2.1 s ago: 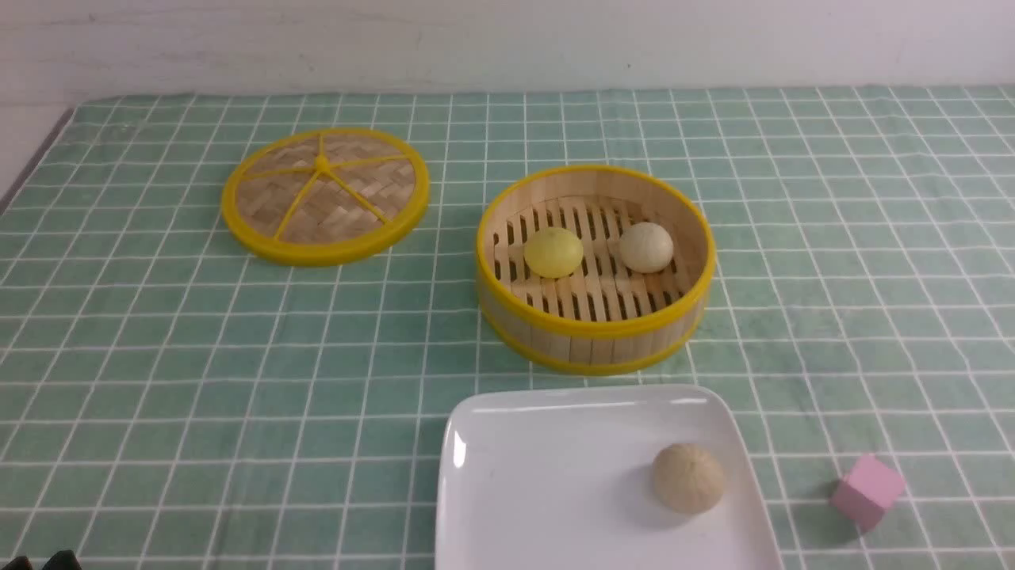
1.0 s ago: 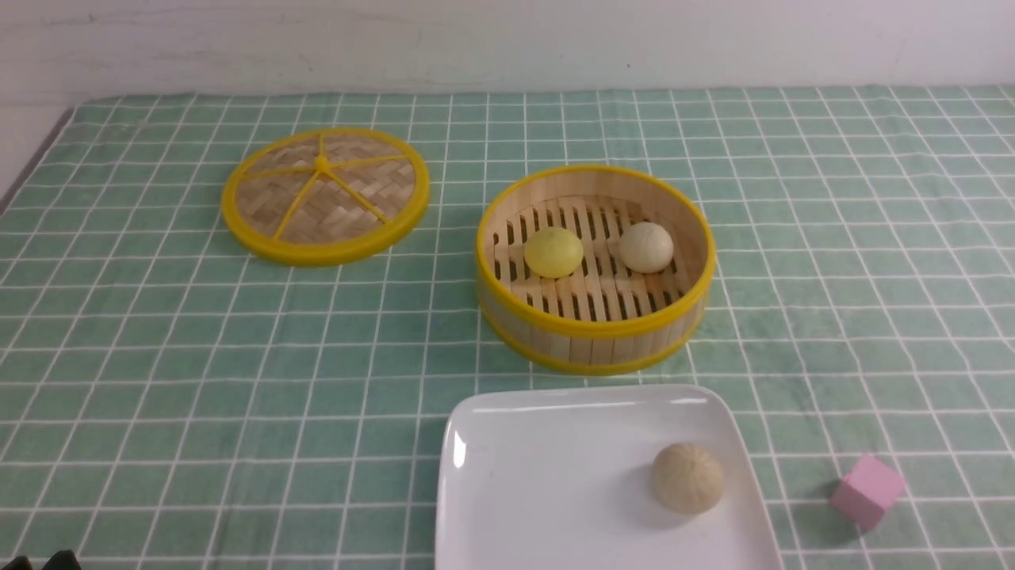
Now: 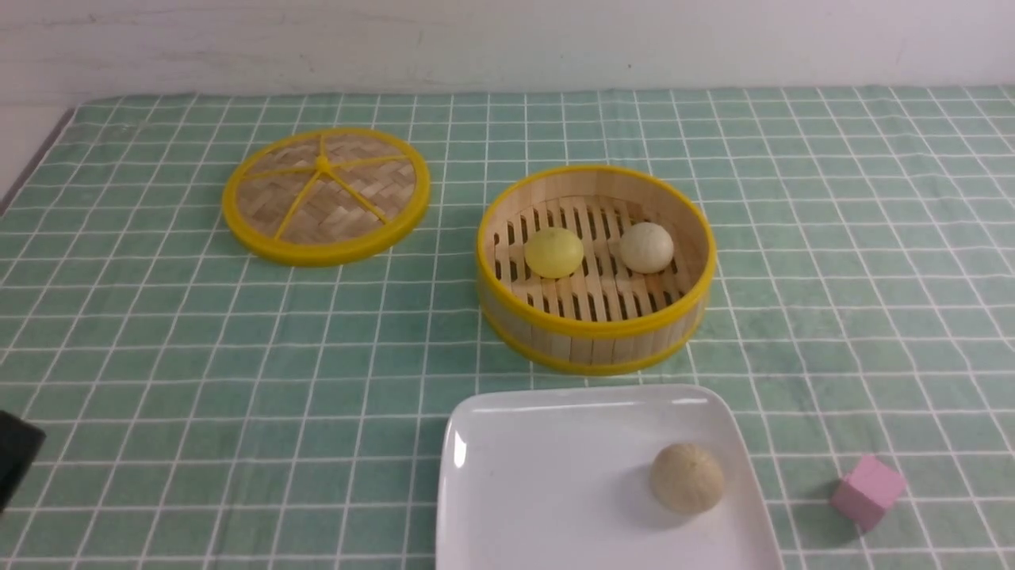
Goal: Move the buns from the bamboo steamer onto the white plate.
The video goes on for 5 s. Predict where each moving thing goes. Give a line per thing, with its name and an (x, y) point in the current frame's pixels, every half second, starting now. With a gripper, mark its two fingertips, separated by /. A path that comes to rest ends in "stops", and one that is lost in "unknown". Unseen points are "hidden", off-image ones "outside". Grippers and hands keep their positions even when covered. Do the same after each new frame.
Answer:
off-white bun: (645, 247) (645, 247) (645, 247) (651, 255) (677, 295) (626, 481) stops
yellow bun: (553, 252) (553, 252) (553, 252) (553, 252) (553, 252) (553, 252) (553, 252) (554, 252) (557, 254) (540, 213) (515, 192)
robot's left gripper: (34, 449)/(39, 441) (190, 525)/(190, 525) (202, 503)/(204, 502) (201, 493)/(207, 491) (200, 490)/(208, 487) (197, 482)/(209, 478) (236, 392)/(245, 388) (529, 252)/(534, 252) (537, 222)/(579, 222) (569, 239)/(571, 240) (444, 167)/(447, 168)
robot's right gripper: outside (934, 415)/(936, 415) (657, 251)/(679, 244) (644, 246)/(665, 241) (673, 285)/(677, 284) (607, 454)/(632, 443) (814, 323)/(846, 311) (1011, 378)/(1011, 378) (1006, 368)/(1007, 367) stops

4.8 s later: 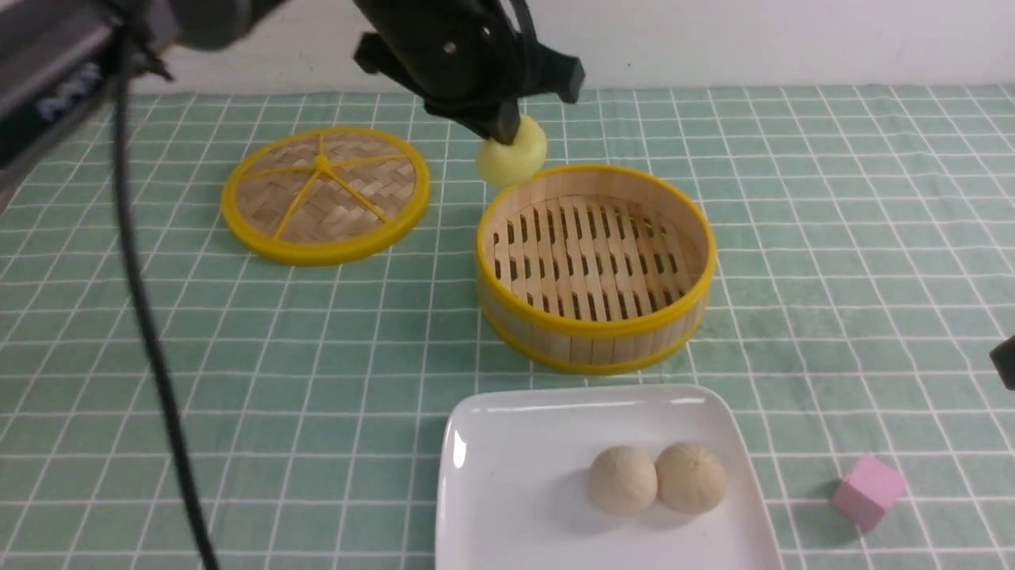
yellow bun: (512, 150) (520, 254) (527, 359) (533, 442) stops
robot's left gripper: (500, 128)/(502, 128) (507, 381)/(510, 382) (523, 413)/(543, 418) (515, 356)/(555, 366) (526, 360)/(526, 360) (525, 360)/(527, 360) (525, 360)/(528, 361) (520, 364)/(524, 366) (492, 311)/(493, 311) (131, 304)/(132, 304) outside
robot's right gripper: (1004, 365)/(1006, 364) (1001, 359)/(1005, 358) outside outside outside outside outside outside outside outside outside

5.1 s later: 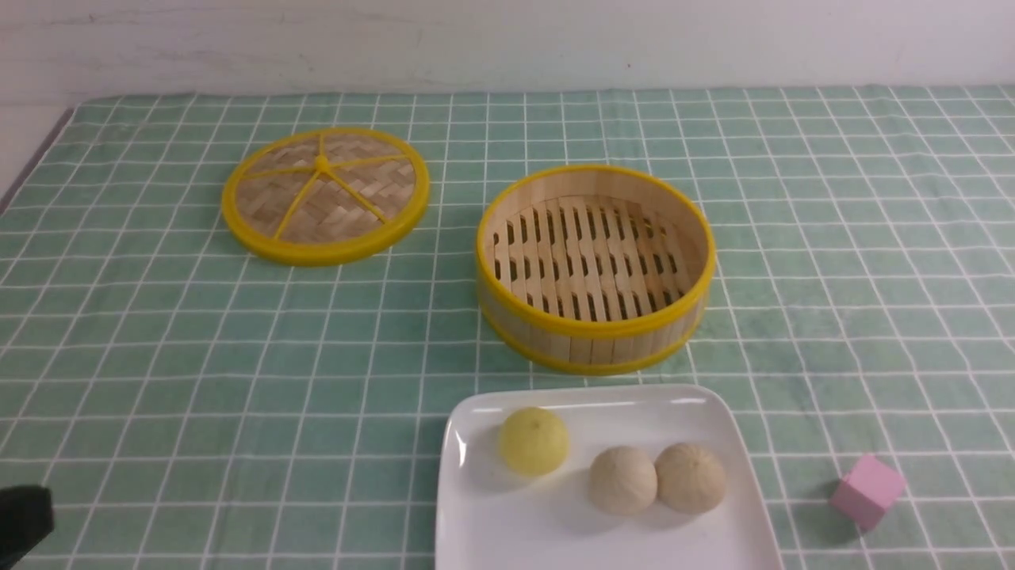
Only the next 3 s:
robot's left gripper: (18, 500)/(20, 500) (103, 437)/(106, 438) (122, 498)/(128, 499) outside stops

